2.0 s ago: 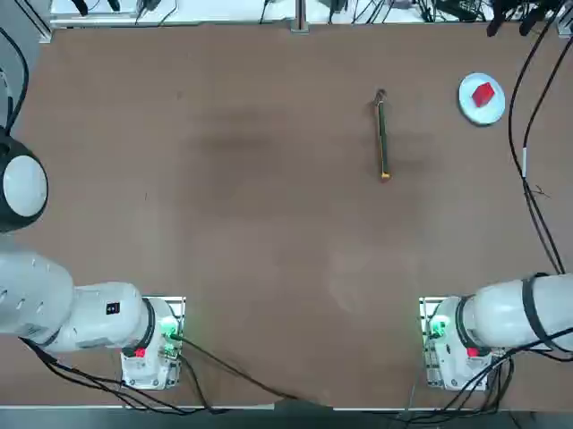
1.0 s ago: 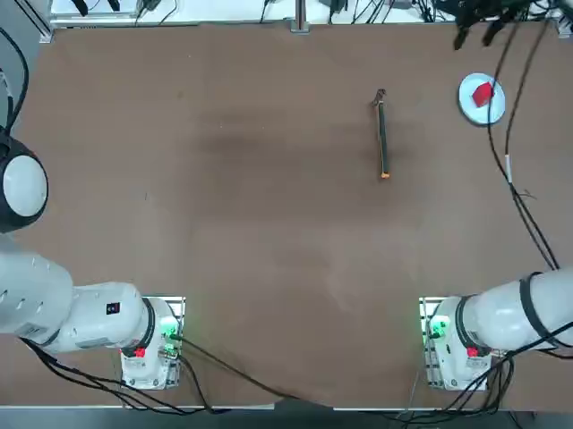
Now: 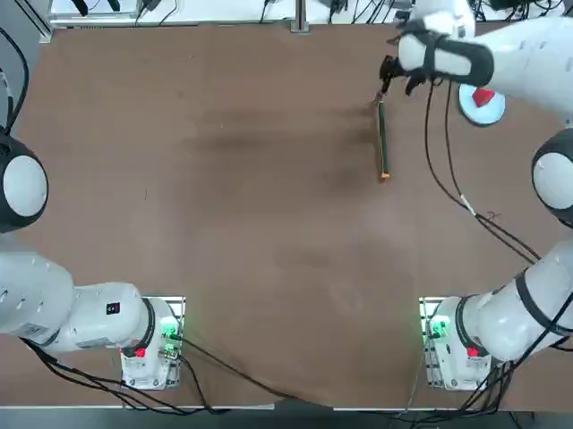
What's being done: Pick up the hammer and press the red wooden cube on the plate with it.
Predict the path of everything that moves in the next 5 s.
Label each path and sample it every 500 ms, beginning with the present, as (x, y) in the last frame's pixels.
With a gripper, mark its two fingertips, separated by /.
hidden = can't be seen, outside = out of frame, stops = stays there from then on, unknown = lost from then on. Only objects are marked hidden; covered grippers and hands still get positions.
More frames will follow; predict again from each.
hammer with dark green handle and orange tip: (382, 134) (382, 134) (382, 134) (382, 134) (382, 134) (382, 134) (382, 134) (388, 130) (409, 113) (430, 95) (471, 86)
right gripper: (383, 93)/(407, 94) (376, 108)/(398, 112) (374, 113)/(394, 118) (374, 117)/(391, 122) (374, 120)/(390, 125) (375, 121)/(389, 126) (376, 123)/(388, 126) (383, 119)/(392, 122) (406, 101)/(415, 105) (428, 84)/(437, 87) (470, 71)/(478, 74)

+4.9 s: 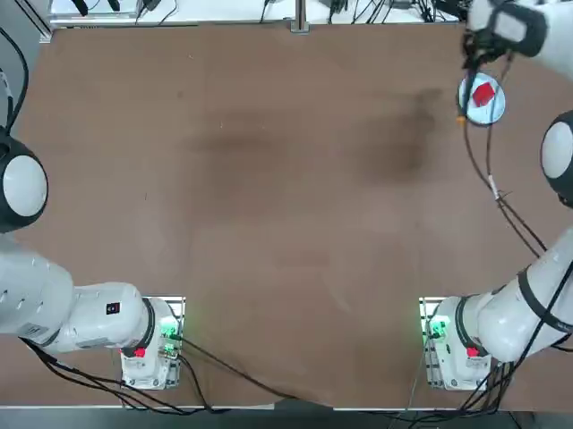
hammer with dark green handle and orange tip: (466, 84) (486, 94) (492, 101) (494, 97) (496, 92) (492, 98) (485, 106) (497, 93) (496, 97) (491, 99) (494, 83)
right gripper: (466, 68)/(474, 71) (483, 82)/(492, 84) (489, 93)/(498, 95) (491, 89)/(500, 91) (492, 84)/(501, 86) (488, 90)/(497, 93) (483, 100)/(492, 103) (492, 88)/(501, 90) (492, 94)/(500, 96) (487, 97)/(496, 99) (487, 77)/(497, 79)

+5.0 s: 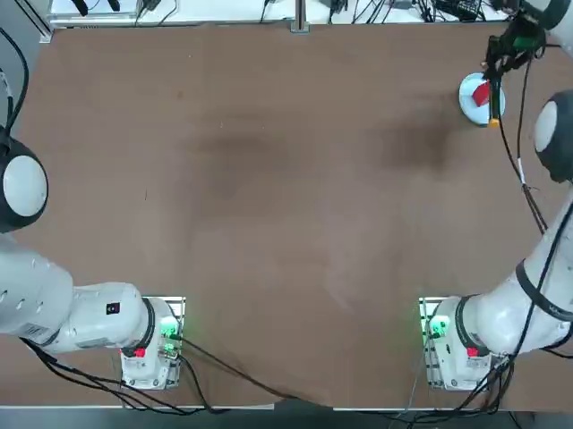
hammer with dark green handle and orange tip: (494, 83) (442, 90) (404, 118) (395, 130) (389, 136) stops
right gripper: (487, 77)/(497, 79) (432, 81)/(442, 82) (395, 111)/(405, 110) (387, 124)/(397, 123) (383, 128)/(393, 128) (378, 128)/(397, 128) (390, 101)/(411, 102) (413, 64)/(437, 66) (440, 32)/(466, 35) (463, 20)/(491, 23) (480, 20)/(510, 22)

